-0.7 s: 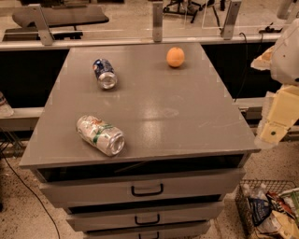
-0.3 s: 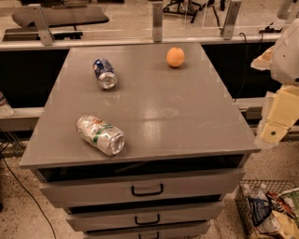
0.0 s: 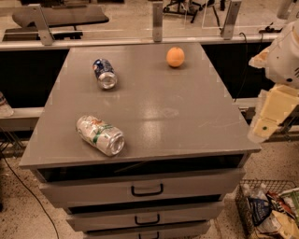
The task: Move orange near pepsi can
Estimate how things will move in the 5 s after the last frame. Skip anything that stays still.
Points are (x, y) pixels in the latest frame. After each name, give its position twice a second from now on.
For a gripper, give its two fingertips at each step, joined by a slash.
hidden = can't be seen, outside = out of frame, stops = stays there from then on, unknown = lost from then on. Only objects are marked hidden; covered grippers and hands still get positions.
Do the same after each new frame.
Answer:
robot gripper with yellow fingers: (255, 139)/(250, 63) (241, 116)/(247, 51) (232, 108)/(245, 49) (221, 104)/(242, 51) (205, 92)/(233, 51) (194, 82)/(224, 51) (184, 74)/(213, 49) (176, 69)/(204, 46) (171, 66)/(197, 45) (166, 65)/(189, 46) (164, 65)/(180, 49)

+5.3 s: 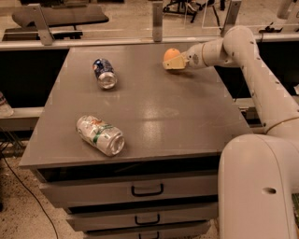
orange: (172, 58) (173, 56) (174, 52) (161, 54) (147, 56) (137, 65) (126, 75) stops
robot gripper with yellow fingers: (164, 66)/(171, 54) (165, 64)/(172, 51) (166, 61)/(173, 48) (153, 63)/(160, 49) (140, 66)/(146, 51) (130, 76)/(136, 61) (121, 86)/(125, 70) (119, 87)/(125, 71) (119, 87)/(125, 71) (118, 94)/(132, 67) (126, 93)/(143, 64)

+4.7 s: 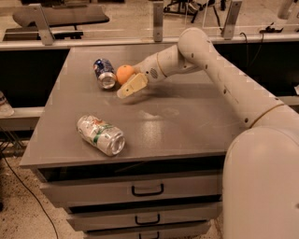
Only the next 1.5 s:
robot gripper with yellow fingers: (119, 95)/(134, 67) (130, 91)/(147, 62) (149, 78)/(172, 49) (164, 67)/(192, 36)

